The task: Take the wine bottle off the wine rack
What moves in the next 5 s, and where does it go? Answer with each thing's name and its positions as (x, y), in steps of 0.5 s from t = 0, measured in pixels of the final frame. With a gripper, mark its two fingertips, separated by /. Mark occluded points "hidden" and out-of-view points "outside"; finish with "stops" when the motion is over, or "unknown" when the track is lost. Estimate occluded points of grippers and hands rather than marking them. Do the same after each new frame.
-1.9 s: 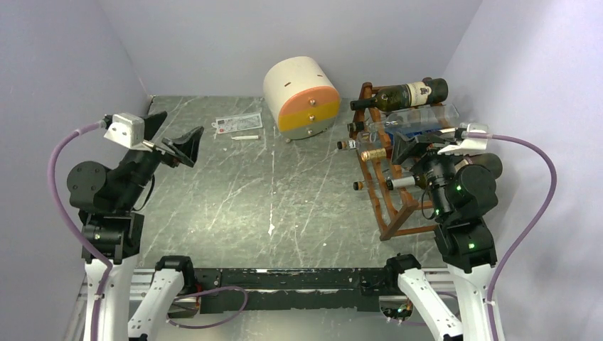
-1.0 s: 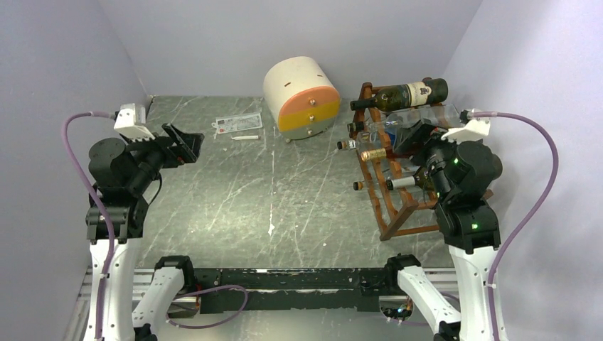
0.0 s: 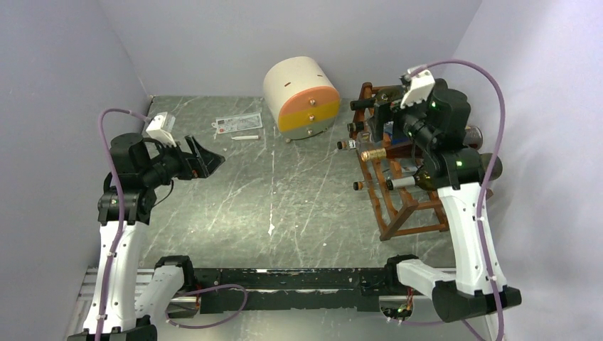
dark green wine bottle with white label: (404, 96) (404, 96) (404, 96) (404, 96) (404, 96) (404, 95) (406, 91) (411, 75) (370, 63) hidden (236, 145)
robot's left gripper: (202, 159)/(223, 158) (205, 160)/(226, 160) (205, 159)/(226, 160) (204, 159)/(225, 159) (204, 159)/(226, 160) (204, 159)/(226, 160) (202, 158)/(225, 159) (201, 159)/(224, 160) (201, 160)/(224, 159) (197, 165)/(221, 164) (171, 176)/(198, 170)
robot's right gripper: (367, 119)/(398, 109) (361, 117)/(381, 91) (360, 113)/(366, 86) (360, 112)/(363, 87) (359, 112)/(360, 89) (361, 106)/(361, 88) (364, 96)/(364, 89) (365, 80)/(366, 72) (344, 59)/(347, 51) (266, 70)/(273, 61) (224, 115)/(231, 108)

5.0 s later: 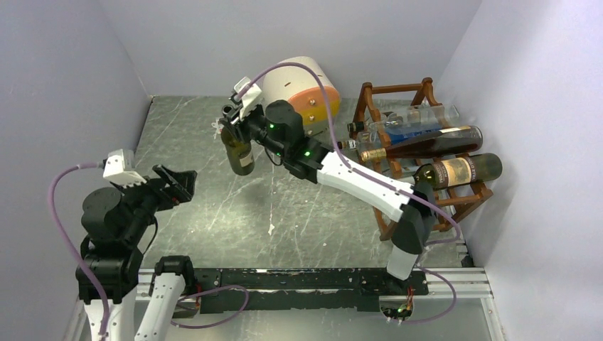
robot's left gripper: (167, 178)/(194, 171) (173, 189)/(199, 181) stops
robot's right gripper: (222, 117)/(229, 111) (222, 109)/(229, 105) (213, 114)/(219, 110) (210, 118)/(216, 113) (201, 117)/(223, 99) (261, 151)/(286, 132) (305, 171)/(334, 156) (327, 132)/(363, 129) (381, 93)/(411, 110) (404, 99)/(425, 121) (415, 102)/(431, 127)

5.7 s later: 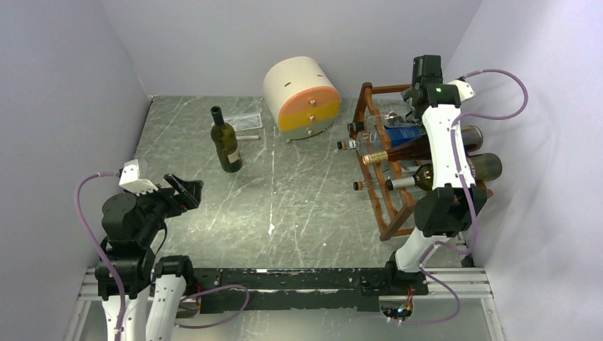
clear glass bottle: (415, 122) (415, 121) (416, 111) (400, 92) (326, 110) (290, 159) (265, 182) (257, 195) (254, 193) (253, 185) (251, 177)
robot's left gripper: (175, 188)/(201, 181) (175, 188)/(201, 181) (175, 188)/(201, 181) (182, 187)/(208, 182) (207, 170)/(226, 175) (225, 170)/(237, 171) (229, 187)/(242, 182) (236, 191)/(248, 186) (241, 192)/(248, 188) (237, 183)/(242, 178) (234, 173)/(233, 169)
robot's right gripper: (412, 103)/(424, 127) (409, 110)/(418, 129) (410, 98)/(417, 118) (384, 77)/(394, 89) (307, 121)/(317, 111) (266, 175)/(277, 159) (248, 210)/(256, 193) (246, 209)/(254, 193) (245, 209)/(254, 193) (257, 195)/(279, 175) (284, 170)/(306, 171)

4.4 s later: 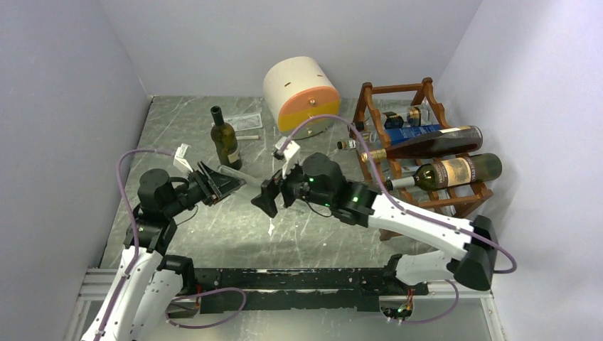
clear glass bottle: (253, 187) (253, 178) (246, 173) (243, 167) (243, 164) (250, 155) (262, 136) (258, 139) (253, 144) hidden hidden
robot's left gripper: (239, 186)/(244, 181) (236, 176)/(235, 171) (227, 167)/(222, 163) (228, 166)/(221, 162) (227, 165)/(219, 160) (227, 177)/(223, 163) (190, 190)/(204, 174) (179, 193)/(200, 180) (175, 193)/(198, 181) stops
robot's right gripper: (252, 200)/(271, 178) (277, 176)/(301, 173) (287, 168)/(304, 170) (284, 162)/(292, 163) (280, 151)/(282, 152) (283, 143)/(286, 144) (293, 117)/(301, 118) (272, 113)/(282, 114) (254, 120)/(263, 120) (244, 125)/(253, 124) (240, 126)/(248, 125)

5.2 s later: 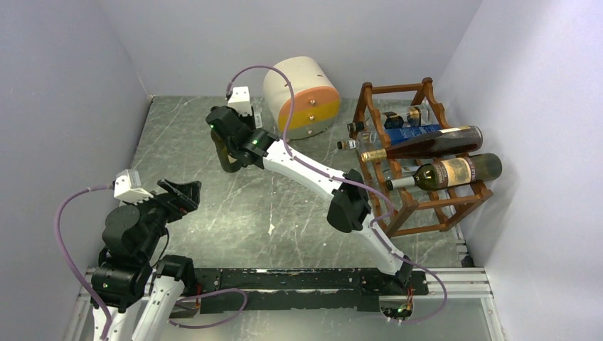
robot's right gripper: (240, 126)/(248, 125) (236, 125)/(250, 124) (233, 123)/(252, 121) (290, 134)/(320, 125) (349, 151)/(384, 140) (364, 174)/(382, 149) (376, 167)/(383, 140) (379, 164)/(381, 138) (378, 157)/(379, 133) (378, 150)/(378, 142) (381, 142)/(383, 134)

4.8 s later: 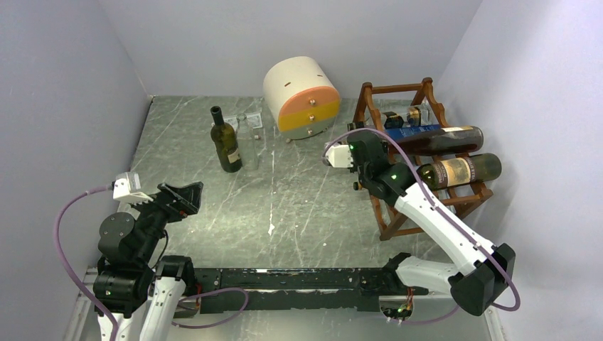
brown wine bottle with gold foil: (430, 143) (430, 135) (425, 123) (402, 107) (386, 105) (389, 107) (392, 106) (375, 107) (349, 108) (301, 130) hidden
robot's right gripper: (380, 147)/(380, 138) (386, 127)/(388, 118) (383, 104)/(388, 95) (378, 101)/(383, 91) (371, 106)/(375, 95) (373, 101)/(379, 90) (372, 97)/(378, 86) (351, 92)/(356, 80) (319, 98)/(323, 86) (280, 123)/(283, 110) (270, 142)/(274, 130)

